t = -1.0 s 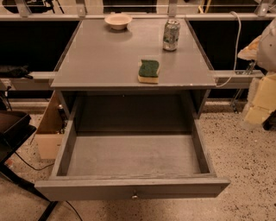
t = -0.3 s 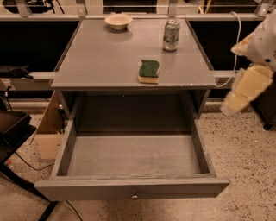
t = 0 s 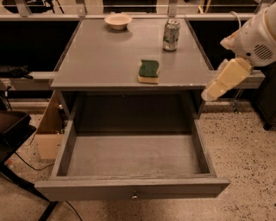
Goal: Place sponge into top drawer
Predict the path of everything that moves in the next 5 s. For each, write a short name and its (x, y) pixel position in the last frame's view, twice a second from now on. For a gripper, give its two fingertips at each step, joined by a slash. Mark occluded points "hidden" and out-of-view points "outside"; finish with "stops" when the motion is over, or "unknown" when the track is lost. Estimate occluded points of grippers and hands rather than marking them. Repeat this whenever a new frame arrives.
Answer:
robot gripper: (206, 97)/(210, 84) (188, 93)/(193, 83) (180, 91)/(185, 81) (172, 85)/(177, 76) (156, 78)/(162, 70) (145, 76)/(150, 67) (138, 79)/(144, 69) (137, 82)/(143, 69) (137, 82)/(142, 68) (138, 78)/(141, 68) (139, 79)/(142, 68)

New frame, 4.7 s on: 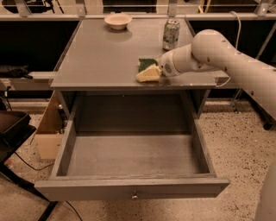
green and yellow sponge: (148, 70) (150, 70) (150, 77) (149, 91) (145, 112) (143, 127) (137, 136) (137, 137) (137, 137) (136, 139) (137, 143)
robot gripper: (138, 78)/(141, 67) (140, 80)/(143, 68) (142, 88)/(143, 74) (141, 103)/(142, 87) (138, 126)/(138, 108) (139, 140)/(137, 124) (134, 148)/(132, 134) (134, 149)/(132, 135) (134, 150)/(132, 135) (133, 152)/(132, 135) (134, 156)/(133, 136)

